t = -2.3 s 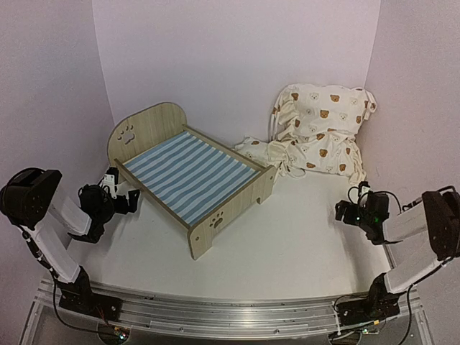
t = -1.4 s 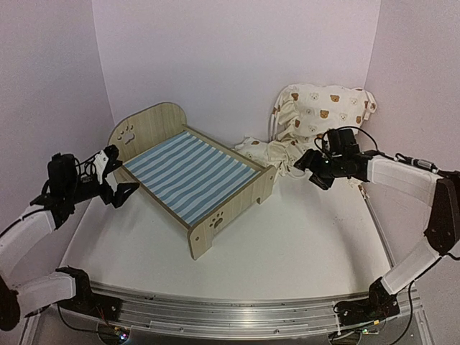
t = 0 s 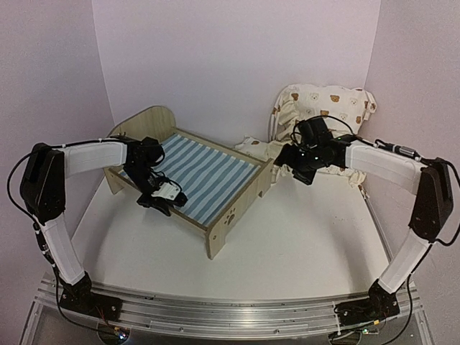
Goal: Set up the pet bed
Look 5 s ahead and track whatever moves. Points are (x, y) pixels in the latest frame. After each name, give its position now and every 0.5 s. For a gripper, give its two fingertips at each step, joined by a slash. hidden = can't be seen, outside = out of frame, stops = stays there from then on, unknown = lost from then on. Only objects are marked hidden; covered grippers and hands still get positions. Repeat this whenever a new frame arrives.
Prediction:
wooden pet bed with striped base: (189, 178) (184, 192) (192, 193) stops
large ruffled bear-print cushion: (321, 132) (321, 132) (321, 132) (321, 131) (324, 126) (331, 97) (214, 128) (216, 175) (218, 194) (218, 194) (217, 173)
robot's left gripper: (172, 211)/(169, 215) (204, 235)/(204, 238) (219, 235)/(218, 237) (227, 202)/(225, 218) (196, 138)/(202, 151) (179, 97)/(192, 109) (144, 66)/(164, 75) (148, 139)/(165, 144) (160, 152)/(176, 155) (179, 161)/(194, 162) (187, 159)/(187, 159)
robot's right gripper: (276, 163)/(295, 176) (323, 155)/(344, 170) (331, 130)/(351, 142) (326, 133)/(341, 141) (339, 123)/(339, 123) (351, 43)/(352, 43) (229, 89)/(230, 89) (209, 151)/(218, 152) (271, 120)/(292, 130) (283, 158)/(298, 173) (281, 139)/(282, 139)

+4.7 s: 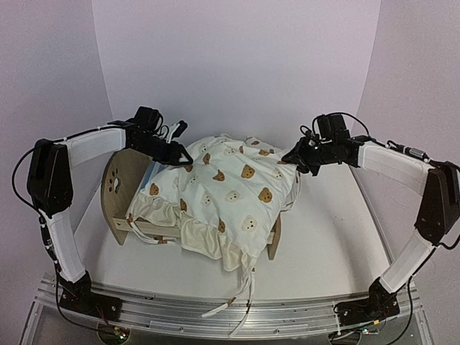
large ruffled bear-print cushion: (218, 193) (217, 160) (206, 128) (196, 102) (191, 78) (192, 66) (183, 68) (194, 70) (189, 118) (171, 164) (169, 168)
robot's left gripper: (185, 162)/(192, 163) (179, 141)/(179, 141) (148, 100)/(148, 100) (136, 80)/(136, 80) (123, 54)/(123, 54) (121, 36)/(121, 36) (121, 26)/(121, 26) (124, 25)/(124, 25) (138, 86)/(138, 86) (142, 125)/(142, 125) (141, 124)/(142, 124)
robot's right gripper: (283, 160)/(286, 163) (280, 106)/(280, 106) (267, 64)/(267, 64) (259, 29)/(259, 30) outside outside outside outside (241, 57)/(242, 57) (240, 131)/(263, 134) (251, 156)/(265, 162)

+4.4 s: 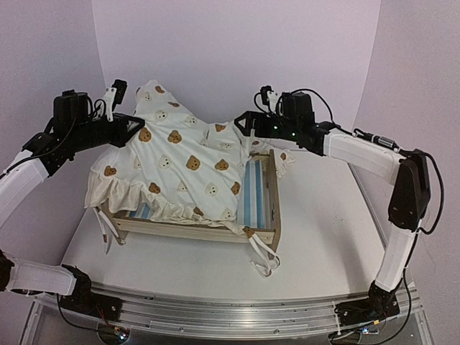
large ruffled bear-print cushion: (172, 164) (169, 167) (167, 171) stops
robot's right gripper: (236, 122)/(259, 124) (261, 141)/(278, 150) (247, 212)/(256, 211) (260, 244)/(262, 241) (263, 244)/(266, 240) (260, 249)/(265, 243) (264, 228)/(264, 227) (258, 175)/(258, 174) (260, 169)/(260, 169) (261, 177)/(261, 177) (258, 210)/(267, 201)

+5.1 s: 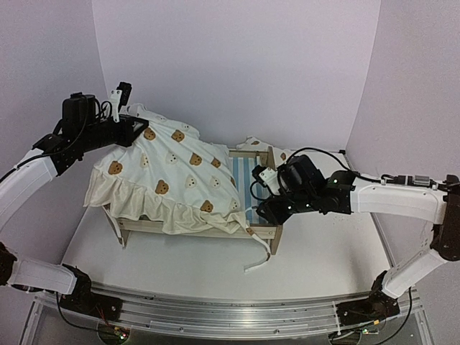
large ruffled bear-print cushion: (167, 173) (177, 173) (186, 174) (195, 174) (198, 178) (198, 183) stops
robot's left gripper: (147, 123)/(147, 123) (147, 125)/(147, 125) (147, 129)/(147, 129) (156, 134)/(156, 134) (156, 139)/(166, 142) (129, 123)/(150, 132) (116, 159)/(132, 164) (100, 162)/(115, 159) (97, 178)/(111, 172) (107, 164)/(118, 167) (122, 168)/(129, 164)
robot's right gripper: (258, 212)/(270, 201) (225, 164)/(245, 163) (219, 187)/(227, 188) (249, 165)/(249, 165) (251, 173)/(259, 173) (247, 151)/(266, 151) (166, 225)/(175, 217) (156, 265)/(164, 256) (153, 249)/(160, 244) (144, 238)/(144, 238) (143, 199)/(143, 199)

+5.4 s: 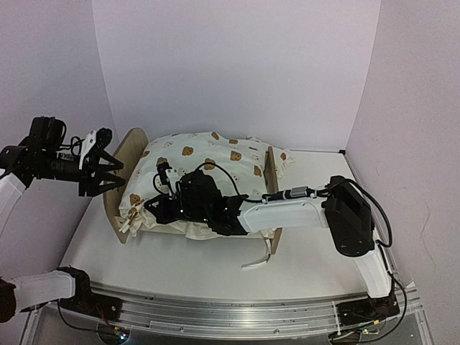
robot's left gripper: (123, 166)/(125, 182) (130, 203)/(129, 216) (136, 211)/(135, 213) (130, 199)/(130, 199) (125, 196)/(125, 196) (123, 207)/(123, 207) (115, 215)/(115, 215) (124, 176)/(124, 176) (113, 162)/(113, 162) (115, 151)/(115, 152) (116, 153)/(116, 153)
robot's right gripper: (147, 205)/(147, 205) (147, 208)/(148, 208) (148, 208)/(148, 208) (162, 231)/(163, 231) (170, 254)/(181, 249) (175, 173)/(196, 160) (195, 180)/(198, 178) (206, 166)/(207, 166) (205, 167)/(205, 166) (199, 166)/(199, 165) (197, 167)/(197, 167)

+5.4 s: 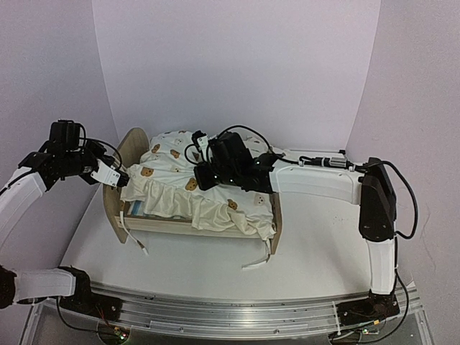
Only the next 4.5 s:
robot's left gripper: (112, 161)/(112, 161) (108, 170)/(107, 172) (112, 175)/(100, 199) (122, 171)/(117, 198) (137, 187)/(137, 201) (135, 188)/(138, 201) (143, 181)/(143, 202) (145, 208)/(145, 216) (138, 204)/(139, 204) (130, 195)/(130, 195)
robot's right gripper: (197, 171)/(197, 171) (195, 172)/(195, 172) (191, 181)/(191, 181) (184, 183)/(196, 180) (208, 168)/(230, 164) (270, 204)/(291, 202) (265, 207)/(280, 206) (233, 226)/(243, 221) (253, 208)/(253, 208) (251, 214)/(251, 214)

